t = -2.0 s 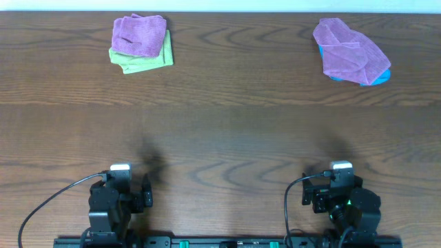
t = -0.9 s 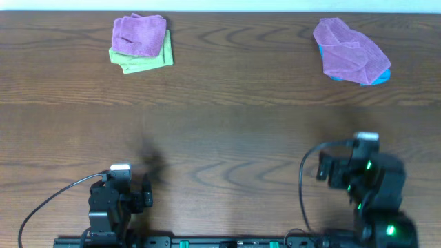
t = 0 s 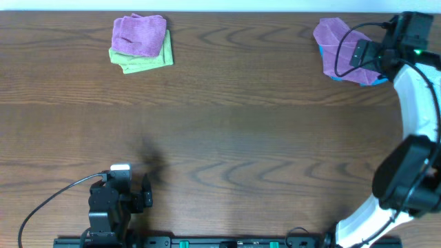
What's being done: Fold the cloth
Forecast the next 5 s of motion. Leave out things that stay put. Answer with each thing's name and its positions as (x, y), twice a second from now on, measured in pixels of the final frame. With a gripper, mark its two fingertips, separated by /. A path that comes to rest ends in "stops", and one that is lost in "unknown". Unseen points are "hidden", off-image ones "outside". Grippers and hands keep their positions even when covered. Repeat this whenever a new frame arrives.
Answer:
purple cloth: (350, 53) (350, 53) (350, 53) (352, 48) (352, 47) (317, 81) (247, 143) (219, 140) (209, 108) stops
robot's left gripper: (111, 177)/(145, 176) (111, 177)/(145, 176) (111, 177)/(145, 176) (111, 177)/(145, 176) (111, 177)/(145, 176) (111, 177)/(145, 176) (111, 177)/(146, 176) (111, 177)/(145, 176) (111, 177)/(145, 176) (111, 176)/(145, 176) (126, 176)/(156, 172)
robot's right gripper: (356, 53)/(390, 62) (349, 52)/(379, 61) (345, 55)/(371, 63) (351, 62)/(354, 63) (380, 28)/(380, 28) (333, 62)/(333, 62) (252, 138)/(252, 138) (221, 134)/(221, 134) (224, 88)/(251, 75) (239, 119)/(265, 120) (240, 131)/(258, 138)

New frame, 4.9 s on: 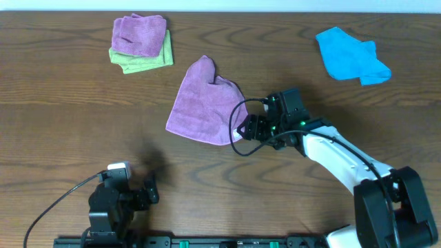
purple cloth: (207, 107) (207, 107) (207, 107) (207, 107) (207, 107) (207, 107) (207, 107) (207, 107) (209, 106) (211, 106) (225, 81)
robot's left gripper: (121, 176)/(153, 172) (132, 178)/(160, 172) (138, 172)/(164, 164) (143, 130)/(169, 115) (151, 143)/(174, 123) (152, 136)/(174, 117) (150, 125)/(172, 106) (160, 128)/(180, 110) (173, 124)/(188, 110) (192, 124)/(192, 124) (185, 68)/(185, 68)
robot's right gripper: (238, 130)/(258, 136) (241, 126)/(257, 134) (240, 126)/(255, 134) (242, 125)/(256, 133) (240, 121)/(253, 130) (237, 125)/(245, 131) (241, 130)/(241, 130) (241, 130)/(241, 130) (240, 131)/(240, 131) (242, 132)/(242, 132) (270, 83)/(270, 83)

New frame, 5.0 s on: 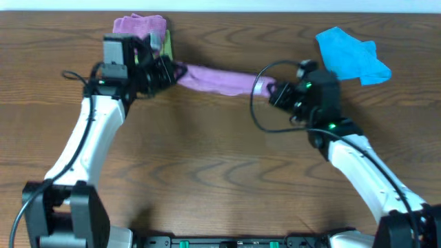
purple cloth: (225, 81) (226, 59) (222, 77) (218, 96) (218, 124) (217, 124) (215, 114) (214, 112) (213, 111) (207, 110) (206, 111)
robot's left gripper: (185, 68)/(185, 68) (185, 32)/(185, 32) (185, 63)/(185, 63) (180, 112)/(181, 112) (182, 157)/(182, 156) (179, 147)/(179, 147) (176, 112)/(176, 112) (178, 102)/(178, 102) (179, 105)/(179, 104) (164, 107)/(180, 97) (152, 101)/(174, 90)
robot's right gripper: (270, 83)/(270, 83) (281, 27)/(281, 27) (278, 63)/(278, 63) (271, 107)/(271, 107) (271, 153)/(271, 153) (268, 137)/(268, 137) (263, 110)/(263, 110) (262, 105)/(262, 105) (262, 103)/(262, 103) (264, 109)/(277, 110) (270, 111)/(285, 112)

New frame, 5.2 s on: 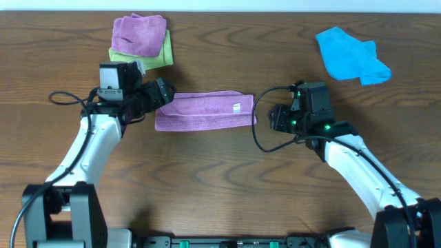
purple cloth: (205, 111) (205, 111) (205, 111) (205, 111) (204, 110) (206, 110) (204, 110) (195, 112) (189, 112) (187, 113) (185, 113)
robot's left gripper: (154, 99)/(175, 89) (170, 112)/(184, 105) (169, 112)/(182, 106) (169, 113)/(182, 107) (169, 115)/(181, 109) (172, 116)/(180, 112) (173, 116)/(180, 112) (173, 116)/(180, 112) (173, 115)/(180, 111) (169, 110)/(176, 106) (153, 99)/(160, 95)
robot's right gripper: (270, 113)/(284, 116) (265, 116)/(277, 124) (249, 117)/(262, 125) (243, 107)/(254, 117) (238, 102)/(242, 106) (246, 103)/(246, 103) (239, 97)/(239, 97) (216, 91)/(216, 91) (192, 104)/(192, 104) (188, 105)/(188, 105) (180, 105)/(180, 105)

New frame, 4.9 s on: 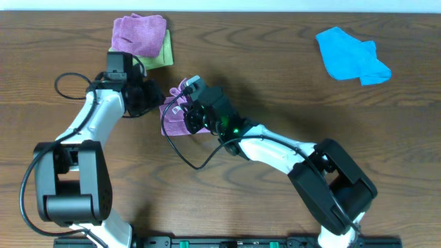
robot's left gripper: (157, 101)/(163, 98) (141, 93)/(148, 88) (140, 93)/(148, 88) (123, 90)/(138, 81) (117, 91)/(136, 78) (117, 91)/(136, 78) (118, 95)/(137, 82) (118, 95)/(138, 81) (119, 95)/(139, 81) (118, 101)/(142, 84) (117, 115)/(138, 95)
robot's right gripper: (181, 105)/(181, 105) (174, 110)/(174, 110) (154, 126)/(161, 120) (151, 132)/(157, 126) (166, 121)/(168, 120) (164, 128)/(165, 128) (164, 113)/(166, 112) (180, 107)/(182, 105) (175, 125)/(176, 124) (164, 128)/(188, 114) (218, 117)/(246, 100)

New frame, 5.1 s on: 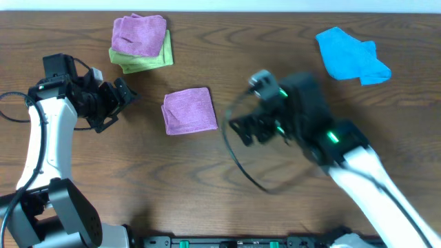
purple cloth: (189, 112) (189, 112) (189, 112) (189, 112) (192, 109) (190, 72) (166, 19) (143, 18) (142, 27) (141, 31) (139, 32)
robot's left gripper: (118, 116)/(139, 96) (145, 144)/(161, 123) (163, 137)/(179, 118) (166, 135)/(183, 115) (172, 126)/(184, 111) (189, 85)/(189, 85) outside (136, 20)/(137, 19) (134, 37)/(135, 36) (118, 48)/(129, 37) (110, 51)/(130, 35)
robot's right gripper: (230, 123)/(259, 105) (277, 173)/(307, 159) (279, 179)/(308, 167) (279, 186)/(309, 176) (279, 189)/(309, 180) stops

